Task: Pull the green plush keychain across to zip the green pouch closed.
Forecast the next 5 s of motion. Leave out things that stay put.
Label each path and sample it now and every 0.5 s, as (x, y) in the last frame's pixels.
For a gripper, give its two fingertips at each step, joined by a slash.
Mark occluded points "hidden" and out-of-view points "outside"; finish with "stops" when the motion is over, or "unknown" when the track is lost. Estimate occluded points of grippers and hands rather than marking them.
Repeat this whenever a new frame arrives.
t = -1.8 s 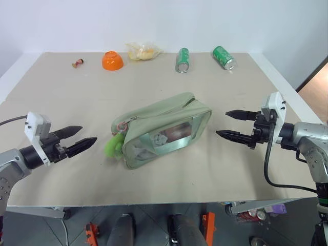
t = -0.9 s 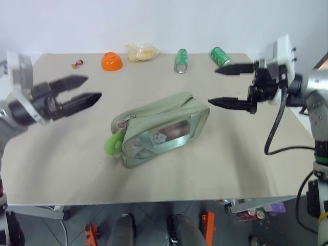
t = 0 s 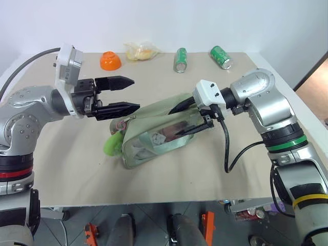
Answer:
green zippered pouch: (159, 130) (158, 131) (160, 109) (170, 104) (166, 109) (165, 109) stops
green plush keychain: (114, 144) (116, 140) (111, 92) (125, 88) (120, 92) stops
left gripper: (135, 82)/(140, 106) (133, 83)/(139, 105) (134, 75)/(142, 98) (134, 75)/(142, 97) (130, 74)/(138, 95) (126, 79)/(135, 99) (122, 85)/(131, 103) (113, 89)/(123, 103) (96, 94)/(110, 101) (105, 93)/(115, 98) (113, 92)/(121, 96)
right gripper: (168, 114)/(175, 135) (173, 120)/(173, 126) (174, 95)/(172, 100) (177, 92)/(175, 97) (169, 93)/(167, 113) (184, 95)/(180, 113) (199, 97)/(194, 112) (202, 101)/(197, 110) (197, 105)/(194, 108) stops

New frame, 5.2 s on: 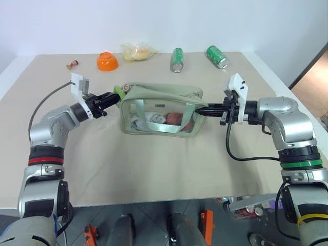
green plush keychain: (119, 94) (118, 86) (146, 64) (160, 80) (151, 82) (148, 83) (146, 83) (147, 84) (149, 87) (151, 89) (153, 90)
left gripper: (118, 94)/(121, 96) (114, 82)/(116, 85) (144, 55)/(146, 61) (157, 68)/(160, 79) (138, 58)/(144, 84) (123, 66)/(129, 90) (121, 98)/(128, 114) (125, 101)/(132, 110) (129, 105)/(133, 107) (130, 106)/(134, 108) (132, 107)/(136, 109)
right gripper: (198, 107)/(195, 110) (198, 108)/(195, 111) (198, 107)/(194, 110) (198, 109)/(194, 112) (197, 108)/(193, 111) (196, 108)/(192, 111) (196, 109)/(192, 112) (196, 109)/(192, 112) (203, 103)/(199, 108) (217, 78)/(209, 91) (166, 80)/(160, 96)

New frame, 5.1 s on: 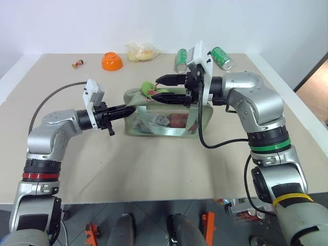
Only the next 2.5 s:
green plush keychain: (154, 90) (154, 87) (154, 84) (173, 85) (229, 86) hidden
right gripper: (155, 80)/(151, 97) (155, 81)/(152, 92) (157, 79)/(154, 85) (176, 80)/(174, 85) (228, 89)/(226, 94) (204, 125)/(203, 129)

